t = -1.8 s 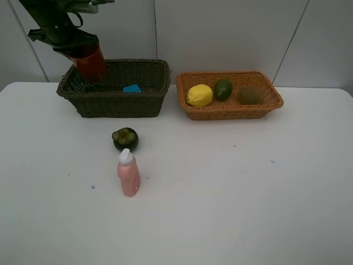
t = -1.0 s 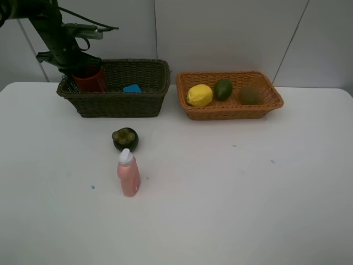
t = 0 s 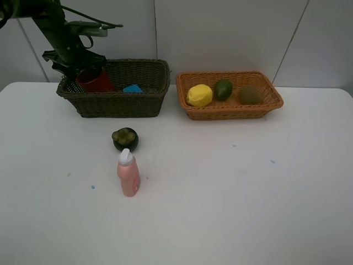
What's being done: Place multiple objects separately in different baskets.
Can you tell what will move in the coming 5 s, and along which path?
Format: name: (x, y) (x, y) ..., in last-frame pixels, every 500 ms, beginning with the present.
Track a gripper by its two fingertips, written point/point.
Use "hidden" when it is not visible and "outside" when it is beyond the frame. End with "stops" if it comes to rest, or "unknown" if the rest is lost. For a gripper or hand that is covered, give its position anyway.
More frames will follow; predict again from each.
black gripper: (73, 79)/(98, 77) (73, 78)/(98, 76) (58, 54)/(89, 56) (66, 43)/(95, 52) (110, 55)/(136, 66) (113, 88)/(134, 101) (116, 120)/(132, 135) (117, 131)/(132, 146) (117, 136)/(133, 150) (117, 140)/(134, 153) (118, 142)/(134, 155)

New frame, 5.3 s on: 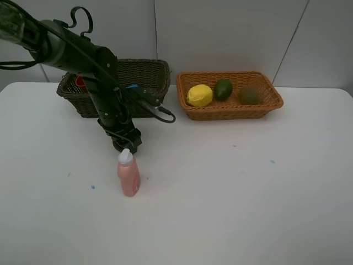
dark mangosteen: (125, 140) (122, 129) (128, 82) (134, 50) (134, 66) (134, 79) (135, 81) (143, 83) (149, 82) (152, 82) (152, 82)
black gripper: (118, 143)/(133, 153) (116, 132)/(130, 143) (121, 86)/(138, 96) (126, 53)/(145, 62) (125, 69)/(143, 77) (124, 82)/(143, 87) (124, 84)/(144, 89) (118, 80)/(148, 88) (116, 72)/(145, 78) (112, 77)/(143, 83) (106, 95)/(141, 103)

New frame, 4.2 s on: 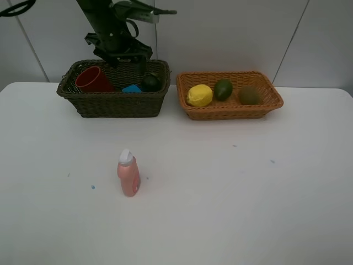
pink bottle with white cap: (129, 173) (129, 173) (129, 173) (129, 173) (129, 173) (129, 173) (129, 173) (129, 173) (129, 175) (128, 175) (123, 131)
black gripper: (115, 67)/(143, 73) (109, 85)/(142, 93) (103, 103)/(140, 112) (100, 140)/(139, 148) (105, 157)/(143, 164) (110, 167)/(147, 176) (111, 173)/(147, 183) (113, 176)/(148, 184) (117, 176)/(140, 182) (119, 175)/(137, 181) (112, 130)/(133, 137)

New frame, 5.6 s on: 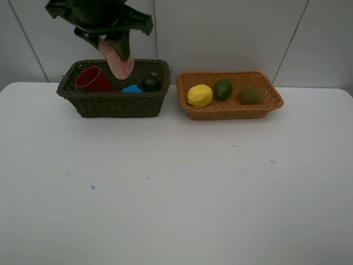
pink bottle with white cap: (114, 55) (96, 41) (106, 55) (121, 77) (125, 82) (123, 85) (122, 87) (119, 88) (115, 90) (113, 92) (111, 94)
black gripper: (101, 52)/(126, 60) (86, 40)/(107, 45) (97, 53)/(115, 58) (114, 75)/(128, 80) (118, 81)/(132, 85) (113, 82)/(133, 87) (103, 81)/(138, 88) (101, 78)/(136, 84) outside outside outside

